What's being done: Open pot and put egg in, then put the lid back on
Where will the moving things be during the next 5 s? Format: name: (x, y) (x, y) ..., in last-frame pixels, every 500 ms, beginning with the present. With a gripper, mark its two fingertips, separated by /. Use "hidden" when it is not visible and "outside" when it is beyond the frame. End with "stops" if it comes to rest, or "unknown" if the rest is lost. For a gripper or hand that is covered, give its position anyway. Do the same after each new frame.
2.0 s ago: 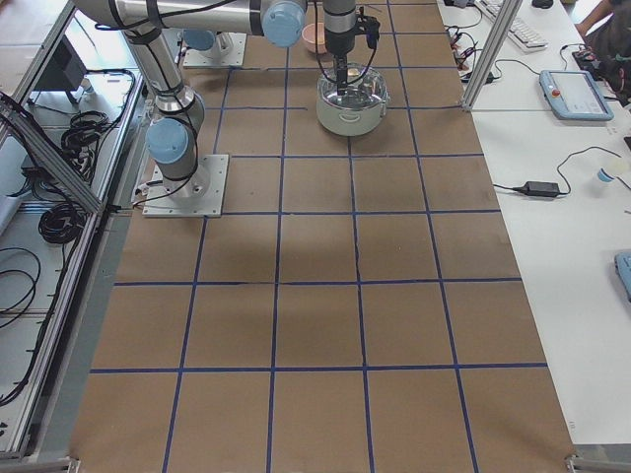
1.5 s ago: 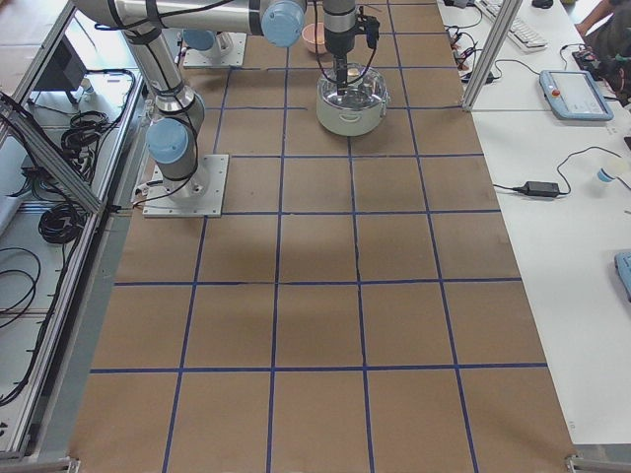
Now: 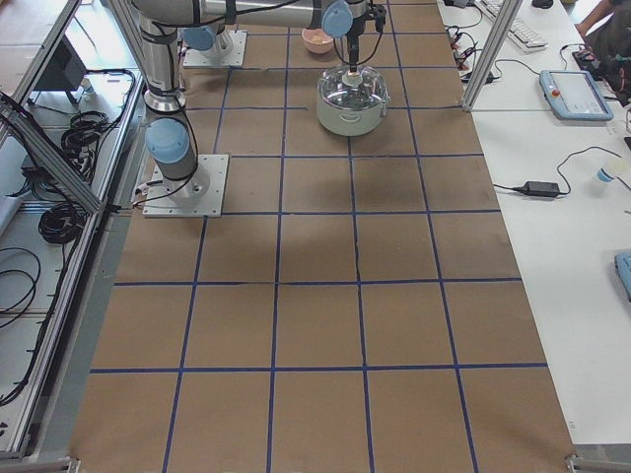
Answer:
glass pot lid: (352, 87) (352, 87) (352, 87) (352, 87) (352, 87) (352, 87) (352, 88) (353, 90) (353, 92) (346, 97) (344, 97)
robot's left gripper: outside outside outside (322, 9)/(322, 21) (320, 23)/(320, 35) (316, 29)/(317, 41) (315, 33)/(315, 45) (314, 34)/(314, 45) stops
robot's right gripper: (352, 54)/(353, 72) (351, 64)/(352, 81) (351, 67)/(352, 84) (353, 68)/(353, 85) (352, 73)/(353, 84) (353, 74)/(353, 83) (354, 71)/(355, 81) (358, 68)/(359, 78) (355, 76)/(356, 87) (347, 84)/(349, 95) (343, 85)/(345, 96)

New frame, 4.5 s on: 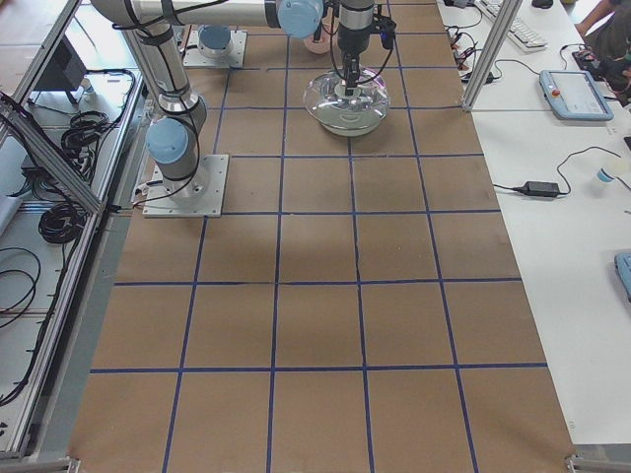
brown egg: (317, 39) (317, 39) (317, 39) (317, 39) hidden hidden hidden hidden (352, 96) stops
robot's left gripper: (314, 35)/(315, 46) (315, 38)/(315, 46) (315, 40)/(315, 46) (316, 39)/(316, 45) (324, 26)/(325, 32) (331, 15)/(333, 21) (354, 32)/(356, 39) (358, 71)/(359, 78) (356, 94)/(356, 102) (352, 94)/(352, 102) (353, 83)/(353, 96)

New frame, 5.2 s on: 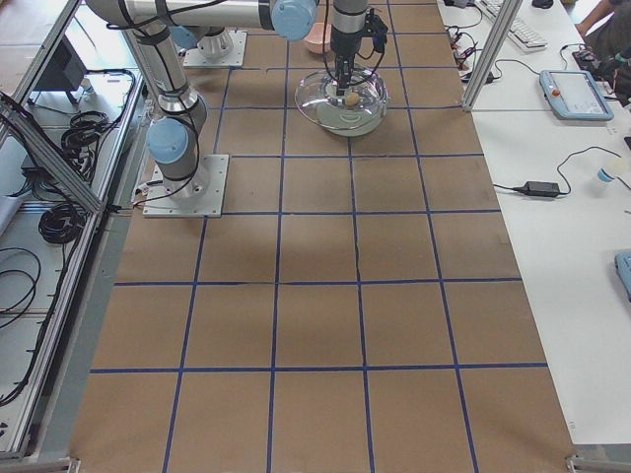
glass pot lid: (338, 98) (341, 87) (344, 79) (347, 77) (350, 75) (349, 78) (348, 81) (349, 83) stops
robot's left gripper: (351, 62)/(351, 77) (335, 11)/(336, 24) outside/(332, 10) outside stops
robot's right gripper: (339, 83)/(340, 94) (339, 75)/(341, 86) (345, 62)/(347, 73) (350, 58)/(351, 68) (351, 60)/(352, 70) (349, 65)/(350, 74) (347, 68)/(349, 78) (349, 68)/(351, 78) stops

